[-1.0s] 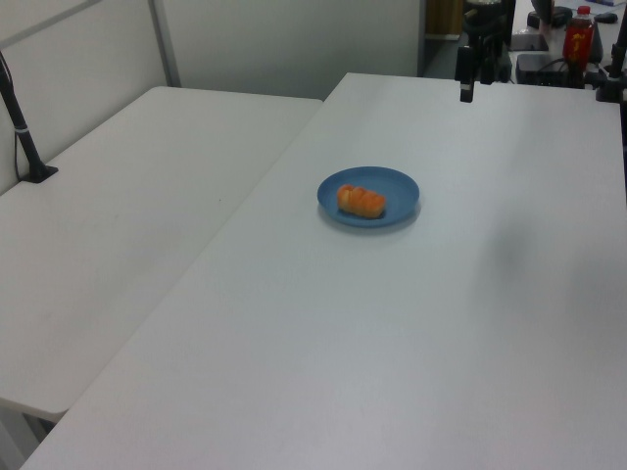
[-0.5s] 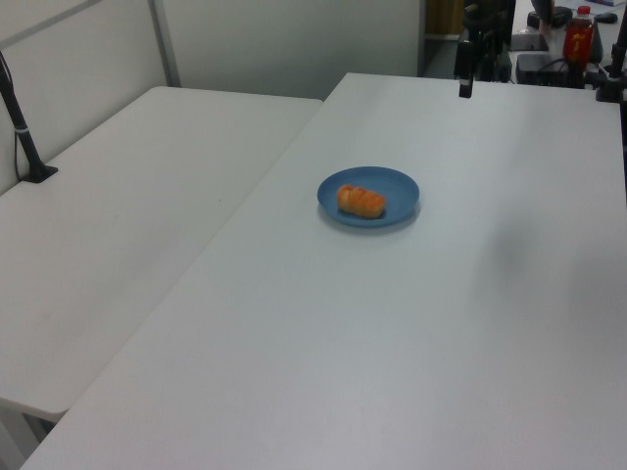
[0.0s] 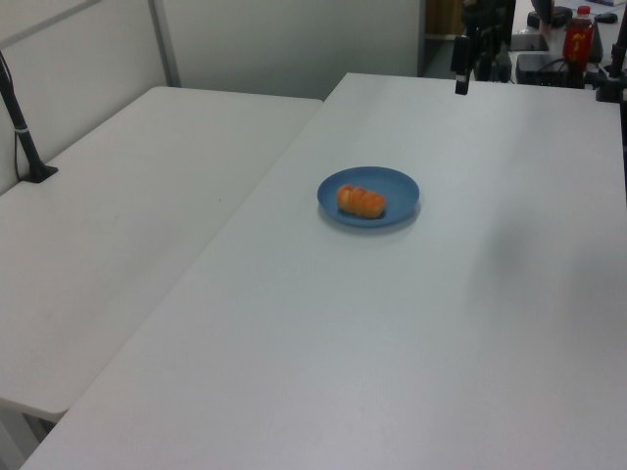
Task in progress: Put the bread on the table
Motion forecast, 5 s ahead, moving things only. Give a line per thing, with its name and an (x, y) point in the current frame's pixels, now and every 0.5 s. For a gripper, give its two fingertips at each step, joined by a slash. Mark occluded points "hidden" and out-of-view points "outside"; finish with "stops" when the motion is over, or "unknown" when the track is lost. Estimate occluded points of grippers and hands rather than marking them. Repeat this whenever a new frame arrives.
bread roll: (362, 201) (362, 201) (362, 201) (362, 201) (362, 199) (358, 150) (384, 111) (415, 93) (424, 98) (417, 125) (410, 128)
gripper: (482, 82)/(461, 94) (449, 94)/(428, 106) (388, 144)/(366, 157) (372, 188)/(353, 204) (362, 200)/(359, 203) (355, 156)/(353, 158) (381, 110)/(379, 112) (424, 92)/(423, 94) (424, 99)/(423, 101) (418, 125)/(415, 128) (426, 113)/(410, 131)

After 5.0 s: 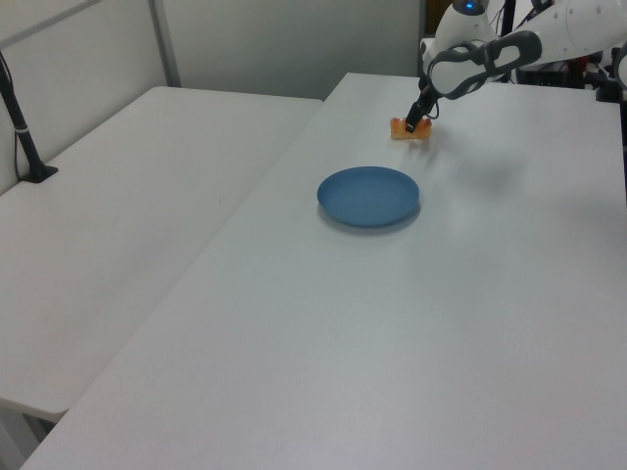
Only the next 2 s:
gripper: (426, 113)/(410, 131) (424, 100)/(405, 116) (425, 69)/(403, 81) (439, 67)/(417, 80) (453, 85)/(435, 99)

